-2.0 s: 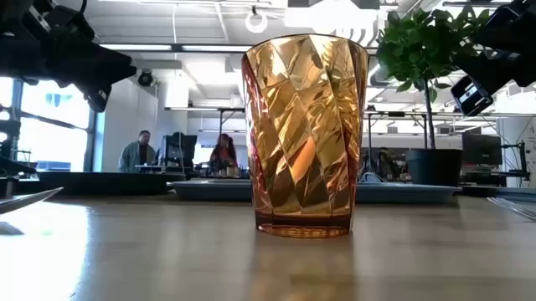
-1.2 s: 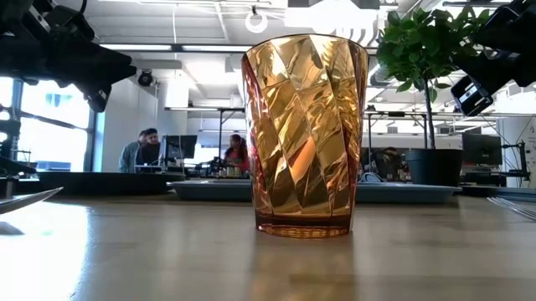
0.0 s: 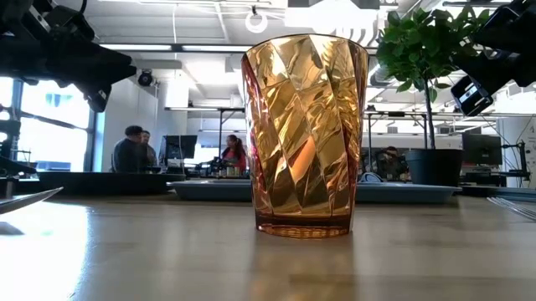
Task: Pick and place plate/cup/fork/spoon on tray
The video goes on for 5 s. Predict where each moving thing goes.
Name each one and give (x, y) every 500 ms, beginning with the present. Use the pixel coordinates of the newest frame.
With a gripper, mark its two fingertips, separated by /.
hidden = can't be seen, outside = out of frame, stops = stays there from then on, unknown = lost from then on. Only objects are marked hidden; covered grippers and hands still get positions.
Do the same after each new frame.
robot's left gripper: (136, 69)/(132, 62) (136, 69)/(132, 62) (136, 69)/(132, 62) (136, 69)/(132, 62) (141, 74)/(138, 66) (145, 60)/(144, 53) (146, 64)/(145, 56) (146, 65)/(145, 54) (140, 11)/outside outside outside
robot's right gripper: (469, 42)/(452, 60) (469, 42)/(452, 60) (469, 42)/(452, 60) (469, 42)/(452, 60) (469, 42)/(452, 61) (469, 42)/(452, 61) (469, 42)/(451, 60) (469, 42)/(451, 60) (446, 36)/(434, 53) (444, 15)/(432, 33) (444, 12)/(432, 31)

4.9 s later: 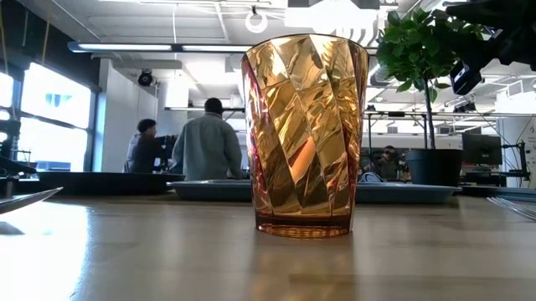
amber faceted cup: (304, 135) (304, 135) (304, 135) (304, 135) (304, 135) (303, 135) (301, 134) (298, 132) (294, 128) (291, 110) (298, 94)
robot's left gripper: outside outside outside (274, 26)/(281, 6) (269, 50)/(273, 30) (268, 59)/(273, 38) (277, 89)/(283, 70) (282, 111)/(290, 94) (280, 117)/(283, 113) (284, 108)/(284, 107) (290, 88)/(290, 88)
robot's right gripper: (444, 13)/(432, 31) (444, 13)/(432, 32) (440, 33)/(429, 50) (439, 34)/(429, 52) (438, 39)/(430, 58) (432, 48)/(426, 66) (430, 58)/(425, 76) (430, 59)/(425, 77) stops

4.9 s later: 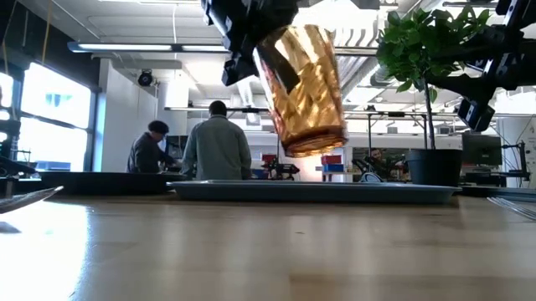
amber faceted cup: (302, 90) (279, 110) (255, 125) (232, 140) (232, 158) (234, 161) stops
robot's left gripper: (291, 88)/(291, 88) (268, 100)/(268, 100) (244, 112)/(244, 112) (225, 127)/(226, 127) (224, 146)/(224, 146) (226, 151)/(226, 151) (224, 153)/(228, 152) (230, 142)/(234, 141) (239, 111)/(243, 109) (235, 78)/(239, 76) (229, 70)/(233, 68)
robot's right gripper: (428, 62)/(424, 80) (425, 65)/(422, 82) (418, 74)/(417, 88) (417, 75)/(417, 89) (417, 75)/(417, 89) (418, 74)/(417, 89) (418, 74)/(417, 89) (418, 74)/(417, 89) (418, 72)/(417, 88) outside/(427, 19) outside/(432, 9)

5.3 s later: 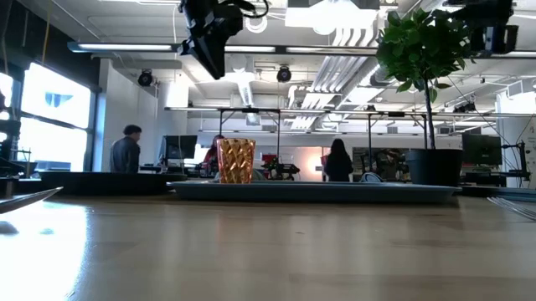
fork with pale pink handle: (521, 210) (521, 210) (521, 210) (521, 210) (522, 210) (525, 206) (510, 188) (450, 143) (390, 99) (363, 89) (388, 130)
robot's left gripper: (218, 78)/(222, 76) (213, 51)/(215, 47) (198, 42)/(200, 37) (194, 38)/(197, 32) stops
robot's right gripper: outside/(443, 20) (497, 47)/(512, 67) outside outside outside outside outside (460, 130)/(462, 131) (357, 80)/(358, 80) (355, 76)/(357, 75) (380, 128)/(381, 128)

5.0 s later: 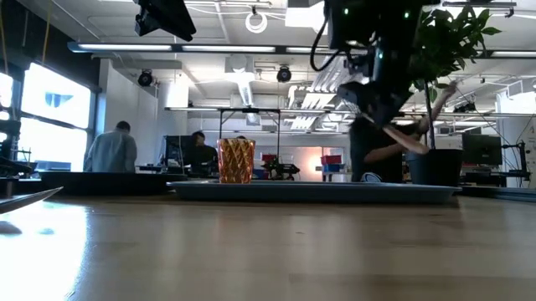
fork with pale pink handle: (388, 130) (390, 171) (391, 171) (390, 170) (390, 175) (389, 180) (388, 185) (388, 186) (388, 186) hidden hidden
robot's right gripper: (380, 128)/(381, 128) (387, 173)/(388, 173) (388, 172)/(390, 172) (388, 171)/(389, 171) (394, 183)/(396, 183) (392, 183)/(393, 183) (393, 189)/(395, 189) (392, 189)/(397, 189) (391, 189)/(398, 189) (389, 188)/(401, 189) (368, 172)/(379, 174)

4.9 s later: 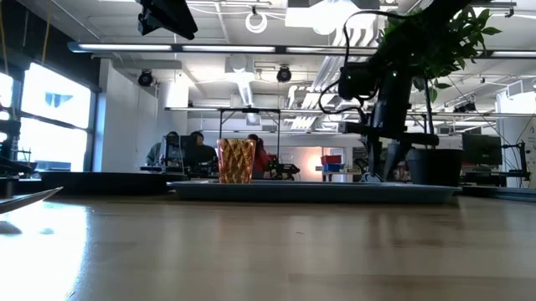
spoon with orange handle: (22, 201) (22, 201) (22, 201) (22, 201) (22, 201) (22, 201) (21, 201) (20, 201) (19, 199) (63, 155) (169, 105)
robot's left gripper: (195, 38)/(197, 33) (189, 41)/(193, 33) (124, 39)/(127, 21) (44, 76)/(46, 59) outside outside outside outside outside (19, 175)/(20, 173) (217, 104)/(221, 101)
robot's right gripper: (374, 177)/(385, 178) (340, 149)/(350, 153) (307, 105)/(317, 112) (299, 88)/(309, 95) (300, 88)/(309, 95) (301, 89)/(310, 96) (302, 90)/(311, 97) (302, 90)/(311, 97) (302, 90)/(311, 97) (298, 80)/(307, 88) (316, 28)/(323, 38)

